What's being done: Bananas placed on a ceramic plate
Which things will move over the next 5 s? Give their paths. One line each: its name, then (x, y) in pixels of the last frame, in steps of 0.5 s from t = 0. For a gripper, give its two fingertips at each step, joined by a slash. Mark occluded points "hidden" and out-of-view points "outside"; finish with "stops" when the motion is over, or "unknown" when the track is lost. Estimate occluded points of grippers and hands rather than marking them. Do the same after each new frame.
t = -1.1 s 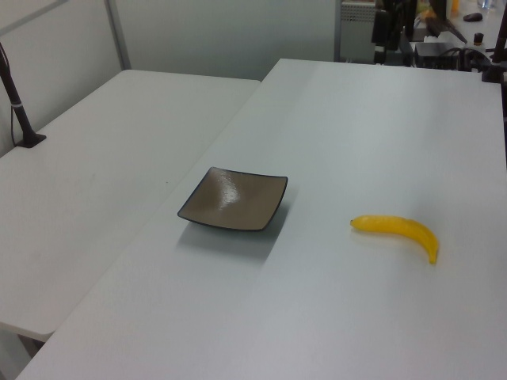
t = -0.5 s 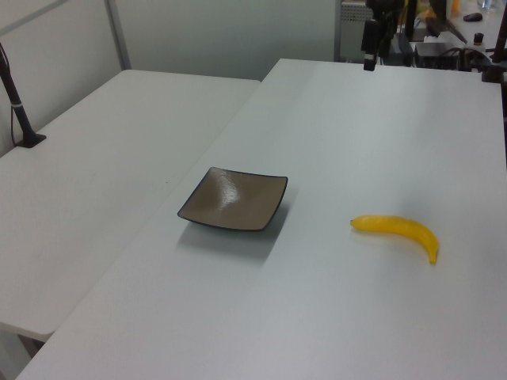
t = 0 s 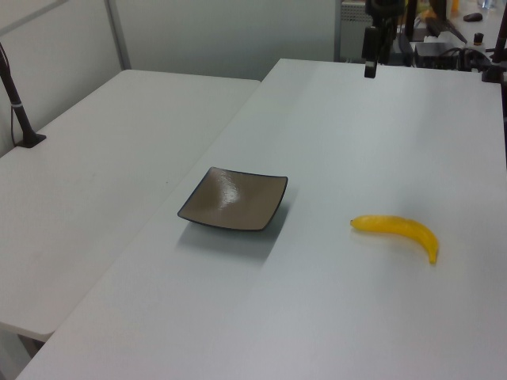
yellow banana: (401, 229) (401, 229) (401, 229) (401, 229) (401, 229) (401, 229) (401, 230) (402, 232) (402, 233) (401, 229) (391, 195)
gripper: (382, 65)/(370, 78) (383, 101)/(381, 118) (407, 139)/(410, 160) (413, 170)/(416, 193) (396, 188)/(394, 211) (386, 206)/(384, 227) (388, 217)/(386, 233) (387, 221)/(386, 232) (388, 223)/(388, 232) (388, 222)/(388, 232) (377, 191)/(377, 199)

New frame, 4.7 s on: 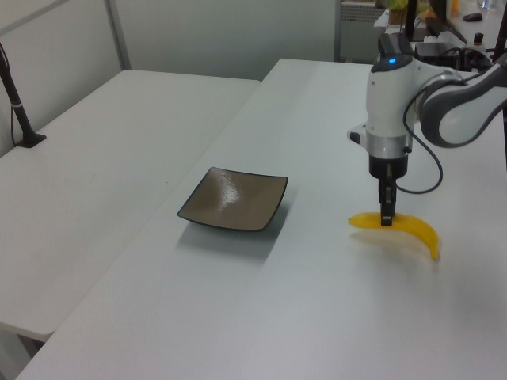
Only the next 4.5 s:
yellow banana: (400, 226) (385, 176) (357, 142) (309, 143) (269, 156) (250, 174) (242, 186) (236, 192) (231, 197) (231, 197)
gripper: (385, 216)/(386, 225) (371, 171)/(371, 179) (347, 130)/(346, 137) (299, 130)/(296, 136) (263, 149)/(258, 154) (246, 161)/(239, 164) (238, 174)/(230, 176) (243, 166)/(222, 171) (274, 119)/(251, 125) (363, 70)/(341, 82)

